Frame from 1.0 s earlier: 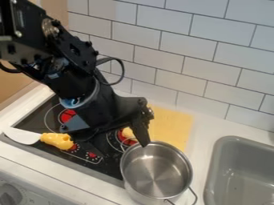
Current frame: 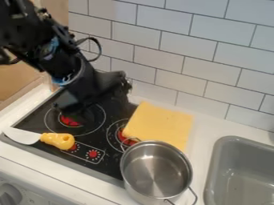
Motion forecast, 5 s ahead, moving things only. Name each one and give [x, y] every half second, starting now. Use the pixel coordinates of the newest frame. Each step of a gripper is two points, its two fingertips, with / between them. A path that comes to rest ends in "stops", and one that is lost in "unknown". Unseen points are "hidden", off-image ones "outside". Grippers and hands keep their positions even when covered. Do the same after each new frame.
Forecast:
black robot gripper: [86, 123]/[125, 110] [83, 110]/[118, 99] [80, 98]/[110, 87] [78, 93]/[103, 85] [78, 95]/[95, 89] [78, 97]/[88, 93] [78, 95]/[86, 93] [86, 90]/[95, 88] [112, 98]/[121, 96] [155, 128]/[165, 128] [159, 156]/[170, 157]

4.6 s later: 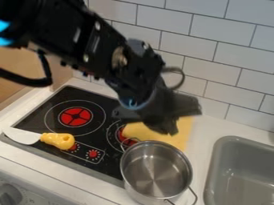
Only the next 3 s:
white and brown plush dog: hidden hidden hidden hidden [151, 178] [149, 173] [145, 175]
steel pot: [156, 172] [156, 172] [156, 172] [158, 175] [159, 178] stops
black robot gripper: [164, 134]/[174, 135] [157, 162]/[169, 163] [151, 190]/[165, 190] [144, 193]/[172, 193] [137, 188]/[178, 187] [133, 172]/[180, 172] [131, 156]/[180, 156]

